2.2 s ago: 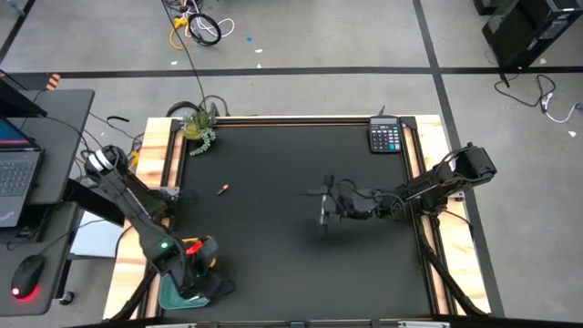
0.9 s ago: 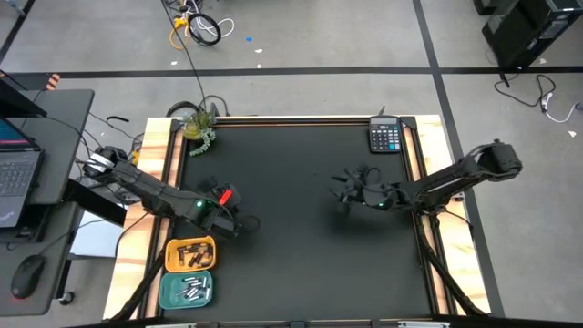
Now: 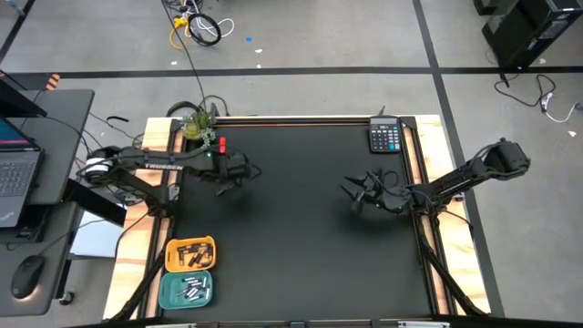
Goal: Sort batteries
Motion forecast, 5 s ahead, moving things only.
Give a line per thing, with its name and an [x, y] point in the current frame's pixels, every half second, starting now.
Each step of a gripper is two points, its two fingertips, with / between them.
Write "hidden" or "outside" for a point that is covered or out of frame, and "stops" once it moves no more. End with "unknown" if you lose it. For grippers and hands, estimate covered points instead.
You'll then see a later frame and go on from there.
black and copper battery: [222, 190] [222, 190] hidden hidden hidden [238, 230] hidden hidden hidden hidden hidden
left gripper: [218, 194]/[222, 179] [217, 195]/[223, 182] [219, 194]/[224, 185] [222, 194]/[226, 187] [230, 204]/[234, 198] [229, 234]/[234, 230] [206, 252]/[211, 248] [197, 259]/[201, 256] [195, 261]/[204, 254] [194, 261]/[206, 252] [215, 255]/[225, 244]
right gripper: [340, 185]/[344, 177] [340, 189]/[343, 180] [339, 191]/[343, 183] [339, 193]/[343, 186] [339, 192]/[343, 184] [341, 187]/[346, 178] [341, 185]/[345, 177] [346, 186]/[351, 177] [358, 192]/[362, 183] [369, 199]/[372, 192] [362, 204]/[364, 199]

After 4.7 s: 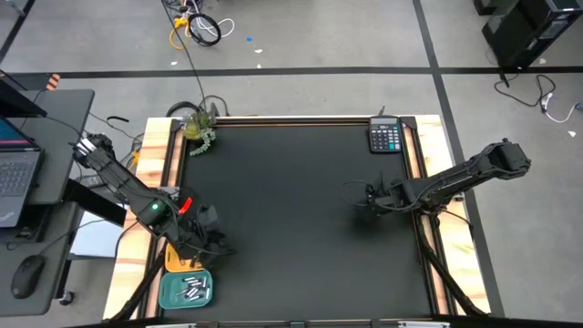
silver battery: hidden hidden hidden [317, 214] [304, 217] [299, 218] hidden hidden [203, 292] stops
left gripper: [194, 261]/[207, 251] [229, 250]/[237, 239] [264, 239]/[267, 227] [295, 229]/[295, 216] [306, 223]/[304, 214] [273, 241]/[274, 236] [217, 277]/[221, 273] [198, 285]/[203, 279] [206, 250]/[214, 231] [201, 197]/[206, 187] [202, 173]/[204, 168]
right gripper: [373, 200]/[375, 195] [355, 207]/[356, 202] [336, 213]/[338, 209] [318, 218]/[319, 215] [306, 220]/[306, 216] [306, 220]/[305, 212] [312, 214]/[312, 202] [317, 201]/[319, 189] [347, 178]/[350, 168] [365, 168]/[367, 161] [373, 155]/[376, 151]

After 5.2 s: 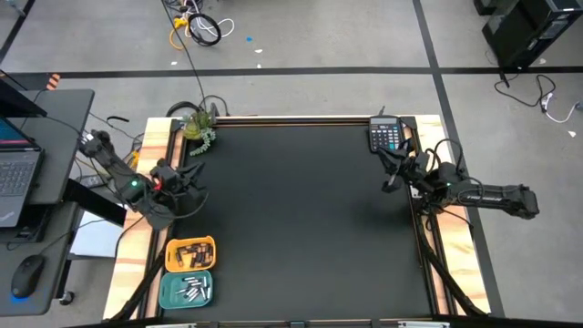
left gripper: [202, 167]/[204, 162] [202, 161]/[202, 157] [202, 155]/[200, 152] [206, 158]/[204, 155] [211, 162]/[209, 159] [215, 165]/[213, 162] [209, 165]/[207, 162] [203, 164]/[202, 161] stops

